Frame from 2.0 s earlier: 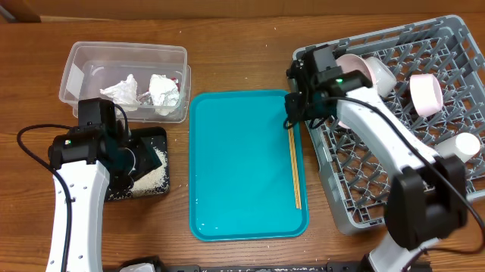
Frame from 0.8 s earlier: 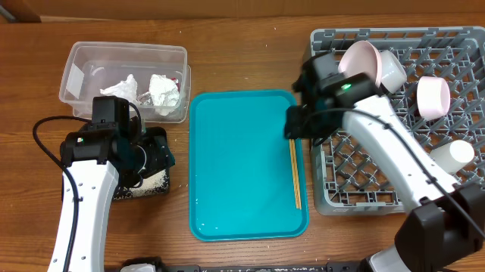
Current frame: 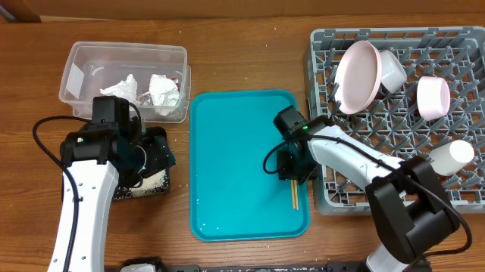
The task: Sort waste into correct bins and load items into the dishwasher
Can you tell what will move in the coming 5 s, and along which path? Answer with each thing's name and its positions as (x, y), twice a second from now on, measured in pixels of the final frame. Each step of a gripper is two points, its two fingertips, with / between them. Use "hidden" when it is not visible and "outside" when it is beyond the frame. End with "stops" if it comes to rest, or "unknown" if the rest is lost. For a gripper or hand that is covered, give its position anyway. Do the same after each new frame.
wooden chopstick: (294, 166) (264, 170) (223, 173) (200, 174) (200, 174) (200, 174) (200, 174) (200, 174) (236, 168) (263, 165) (277, 165)
wooden chopstick: (291, 166) (242, 166) (208, 165) (197, 163) (197, 163) (197, 163) (197, 163) (197, 163) (224, 159) stops
robot's left gripper: (148, 172)/(173, 159) (148, 173)/(173, 159) (148, 172)/(173, 159) (139, 177)/(166, 163) (129, 175)/(149, 162) (189, 162)/(189, 162) (199, 169)/(199, 169) (198, 172)/(198, 172) (224, 167)/(225, 167) (216, 154)/(216, 154) (183, 169)/(201, 165)
robot's right gripper: (285, 179)/(300, 178) (295, 184)/(296, 184) (296, 183)/(297, 183) (246, 174)/(264, 169) (247, 175)/(248, 175) (332, 126)/(332, 126) (376, 135)/(376, 135) (376, 136)/(376, 136) (376, 136)/(376, 136) (332, 129)/(338, 129) (275, 149)/(290, 146)

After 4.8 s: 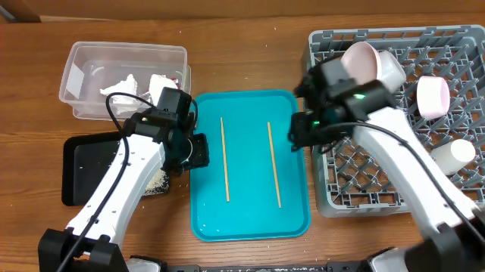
wooden chopstick: (274, 165) (281, 164) (287, 164) (292, 165) (310, 151) (337, 120) (328, 131) stops
wooden chopstick: (225, 159) (225, 159) (226, 159) (226, 159) (226, 159) (226, 159) (226, 159) (226, 159) (226, 159) (239, 158) (281, 130)
robot's left gripper: (194, 164)/(207, 161) (180, 169)/(198, 165) (179, 169)/(198, 165) (179, 169)/(199, 164) (178, 168)/(200, 164) (178, 168)/(200, 164) (151, 176)/(178, 167) (117, 189)/(150, 164) stops
robot's right gripper: (290, 143)/(302, 140) (277, 159)/(294, 156) (286, 168)/(299, 166) (293, 168)/(293, 168) (309, 141)/(309, 141) (341, 131)/(341, 131) (327, 130)/(337, 129) (238, 146)/(253, 141) (224, 170)/(240, 164) (243, 166)/(244, 166) (282, 138)/(282, 138)

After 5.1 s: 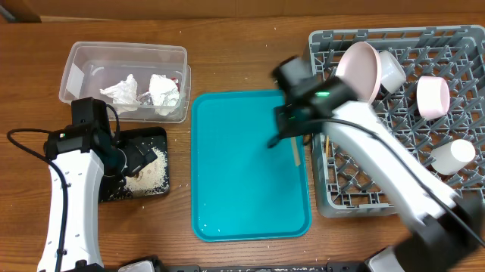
wooden chopstick: (290, 123) (314, 129) (333, 134) stops
robot's left gripper: (119, 186)/(151, 160) (127, 182)/(159, 158) (130, 180)/(163, 158) (155, 171)/(192, 164) (154, 179)/(193, 176) (141, 181)/(183, 184) (144, 202)/(184, 202) stops
robot's right gripper: (297, 125)/(298, 125) (338, 124)/(338, 124) (330, 138)/(344, 136) (351, 114)/(376, 117) (359, 136)/(387, 142) (368, 158)/(413, 158) (362, 174)/(406, 176) (366, 176)/(410, 179) (356, 162)/(400, 157) (348, 154)/(389, 150) (348, 156)/(388, 153)

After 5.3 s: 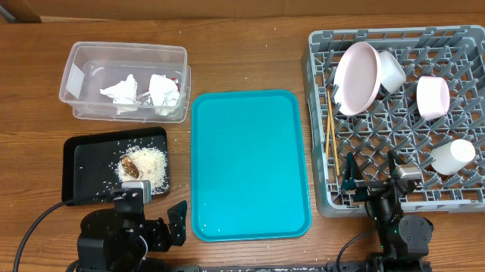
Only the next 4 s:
robot's left gripper: (144, 204)/(185, 204) (144, 204)/(185, 204) (146, 181)/(186, 185) (148, 151)/(190, 161) (153, 157)/(193, 167) stops

